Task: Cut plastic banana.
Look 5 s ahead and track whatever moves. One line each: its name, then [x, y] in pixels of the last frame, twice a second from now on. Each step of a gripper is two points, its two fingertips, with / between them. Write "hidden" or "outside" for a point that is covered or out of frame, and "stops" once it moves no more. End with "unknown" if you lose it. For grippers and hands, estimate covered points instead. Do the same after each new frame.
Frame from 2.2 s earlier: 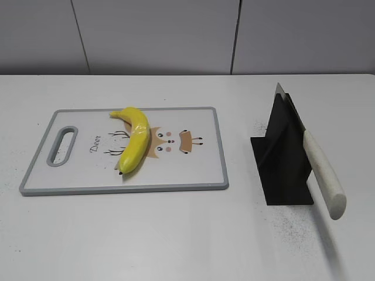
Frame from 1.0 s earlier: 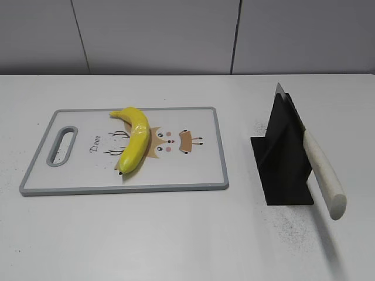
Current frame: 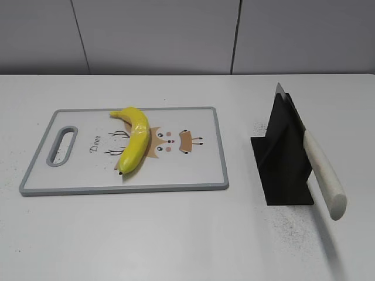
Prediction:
white-handled kitchen knife: [308, 146] [308, 146] [308, 146] [308, 146] [308, 146] [309, 147] [317, 139] [326, 84] [326, 32] [269, 21] [207, 22]
robot's right gripper: outside outside [357, 178]/outside [312, 188]/[359, 190] [304, 196]/[338, 198] [315, 198]/[328, 199] [323, 189]/[336, 190] [348, 137]/[362, 138] [340, 78]/[352, 76] [301, 54]/[307, 48] [256, 49]/[258, 42]

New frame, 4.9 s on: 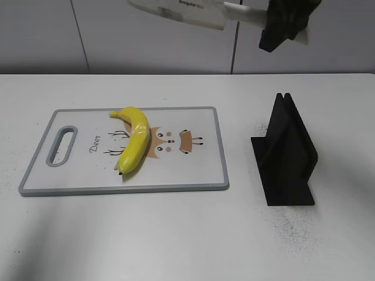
white-handled kitchen knife: [216, 15] [163, 57] [154, 78] [150, 77] [152, 90] [158, 116] [155, 108] [148, 84] [150, 60] [150, 61] [154, 66]
robot's left gripper: outside [71, 19]/[74, 52] [103, 65]/[103, 90] [110, 80]/[110, 81] [115, 93]/[115, 93] [129, 130]/[129, 130] [126, 125]/[126, 125] [113, 88]/[113, 88] [106, 67]/[106, 67] [108, 49]/[110, 80] [97, 14]/[105, 53]
robot's right gripper: [265, 46]/[267, 39] [225, 78]/[224, 71] [213, 91]/[212, 84] [206, 90]/[205, 83] [205, 99]/[204, 93] [210, 138]/[210, 132] [209, 132]/[208, 126] [205, 96]/[204, 90] [206, 75]/[205, 68] stops

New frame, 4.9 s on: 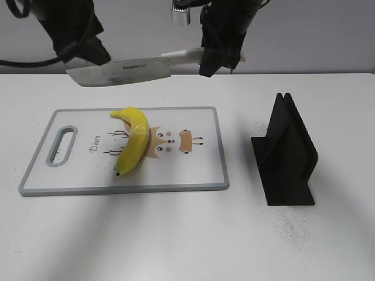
white-handled kitchen knife: [152, 68] [170, 46] [196, 7] [237, 21] [278, 56] [319, 90] [325, 108] [322, 121] [313, 133] [307, 139] [306, 142]
robot's left gripper: [103, 23]/[109, 61] outside/[54, 3] outside outside outside outside outside stops
robot's right gripper: [205, 75]/[205, 68] [207, 54]/[211, 48] [219, 11]/[228, 8] [268, 31]/[280, 30] [347, 72]/[361, 71] [344, 114]/[358, 113] [335, 134]/[348, 134] [329, 144]/[342, 144] [314, 162]/[326, 162] [305, 166]/[326, 167] [292, 138]/[341, 139]

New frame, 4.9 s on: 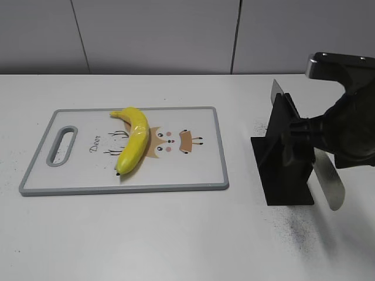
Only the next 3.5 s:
robot's right gripper: [291, 158]/[340, 161] [311, 80]/[360, 68] outside outside outside outside stops

